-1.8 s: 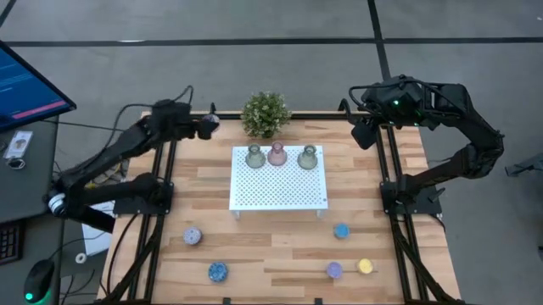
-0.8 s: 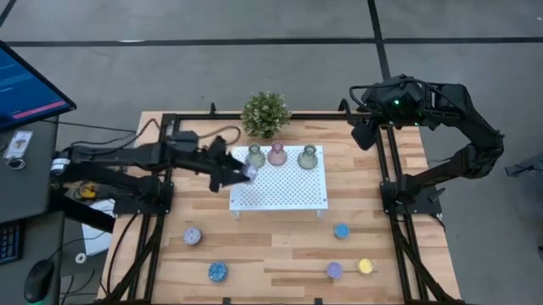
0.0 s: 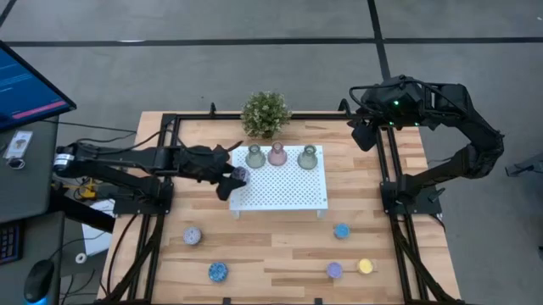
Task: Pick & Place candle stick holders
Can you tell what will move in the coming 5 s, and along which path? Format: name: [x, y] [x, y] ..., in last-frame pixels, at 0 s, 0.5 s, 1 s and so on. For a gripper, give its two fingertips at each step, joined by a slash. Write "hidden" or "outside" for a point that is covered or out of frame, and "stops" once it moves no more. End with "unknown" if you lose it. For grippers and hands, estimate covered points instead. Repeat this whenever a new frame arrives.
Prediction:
dark purple patterned candle tin: [240, 176] [242, 177] [241, 178] [241, 178] [242, 178] [249, 176] [257, 174] [263, 174] [268, 173] stops
robot's left gripper: [240, 167]/[246, 179] [242, 168]/[248, 181] [242, 165]/[249, 180] [231, 163]/[237, 176] [231, 179]/[231, 180] [241, 177]/[241, 177] [243, 176]/[243, 176] [247, 171]/[247, 171] [260, 173]/[260, 173] [265, 178]/[265, 178] [260, 168]/[260, 168]

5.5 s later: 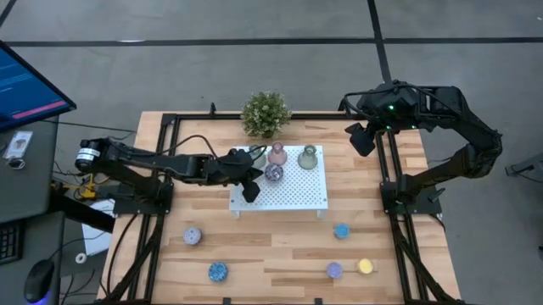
robot's left gripper: [264, 169]/[264, 169] [266, 171]/[266, 171] [249, 170]/[249, 171] [219, 160]/[219, 171] [207, 173]/[211, 183] [197, 207]/[200, 217] [191, 226]/[192, 239] [198, 234]/[200, 250] [199, 228]/[200, 248] [197, 225]/[199, 244] [196, 223]/[199, 242]
robot's right gripper: [345, 130]/[353, 119] [345, 130]/[353, 119] [346, 166]/[351, 154] [346, 201]/[356, 188] [342, 216]/[354, 202] [340, 215]/[352, 200] [337, 214]/[349, 200] [334, 213]/[346, 199] stops

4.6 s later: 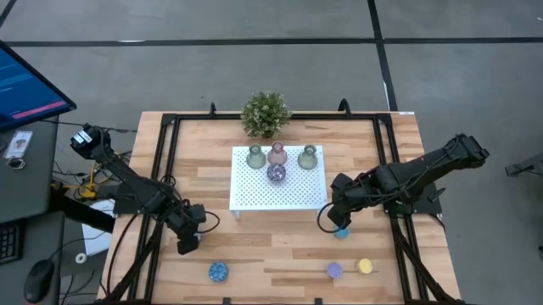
pale lavender patterned candle tin: [193, 236] [193, 236] [193, 236] [193, 236] [196, 235] [207, 227] [223, 194] [239, 179] [243, 177] stops
robot's left gripper: [197, 224]/[200, 244] [196, 224]/[199, 243] [196, 226]/[199, 246] [195, 228]/[198, 246] [196, 230]/[199, 245] [210, 226]/[214, 238] [225, 191]/[228, 202] [241, 170]/[250, 180] [243, 174]/[252, 183] [245, 167]/[254, 180] [234, 166]/[241, 180]

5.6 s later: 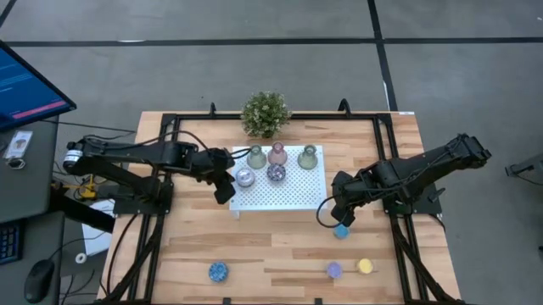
blue patterned candle tin: [218, 272] [218, 272] [218, 272] [218, 272] [218, 272] [218, 272] [218, 272] [218, 272] [218, 271] [221, 268] [242, 256]
robot's left gripper: [235, 177]/[235, 177] [239, 178]/[239, 178] [202, 231]/[202, 233] [209, 250]/[202, 266] [224, 257]/[218, 280] [223, 265]/[217, 288] [224, 259]/[220, 282] [226, 261]/[222, 284] [221, 262]/[218, 284] [214, 262]/[210, 284] [242, 248]/[238, 264]
robot's right gripper: [337, 210]/[347, 195] [337, 210]/[348, 195] [334, 209]/[344, 194] [328, 211]/[338, 196] [329, 213]/[338, 198] [324, 216]/[334, 202] stops

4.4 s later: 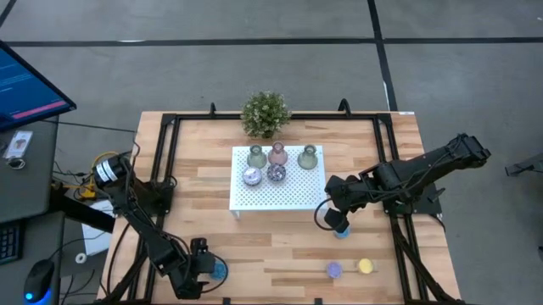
blue patterned candle tin: [217, 270] [237, 257] [261, 253] [261, 253] [261, 253] [261, 253] [261, 253] [261, 253] hidden hidden hidden
robot's left gripper: [213, 262]/[210, 284] [235, 249]/[233, 266] [257, 240]/[252, 252] [233, 250]/[231, 258] [208, 265]/[208, 265] [200, 267]/[200, 267] [200, 265]/[200, 265] [199, 261]/[199, 261] stops
robot's right gripper: [325, 219]/[334, 203] [326, 219]/[334, 204] [322, 219]/[330, 203] [291, 239]/[293, 220] [282, 270]/[284, 250] [264, 272]/[266, 252] [255, 270]/[258, 245] [255, 267]/[258, 243] [256, 266]/[259, 242] [258, 266]/[261, 245] [258, 264]/[261, 246]

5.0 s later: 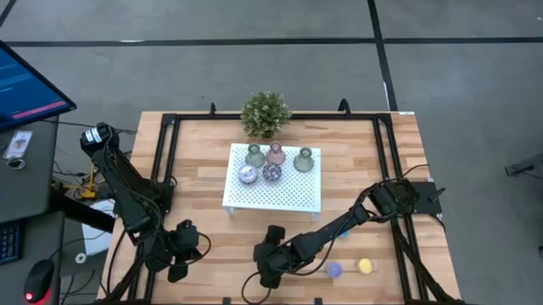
blue patterned candle tin: hidden [265, 255] hidden hidden hidden hidden hidden [304, 180] stops
robot's right gripper: [258, 264]/[261, 246] [260, 264]/[263, 244] [291, 206]/[300, 188] [297, 198]/[307, 182] [293, 193]/[303, 178] [295, 189]/[305, 174] [299, 191]/[311, 173] [332, 213]/[346, 196] [337, 234]/[351, 220] [335, 238]/[348, 224] [335, 240]/[345, 227]

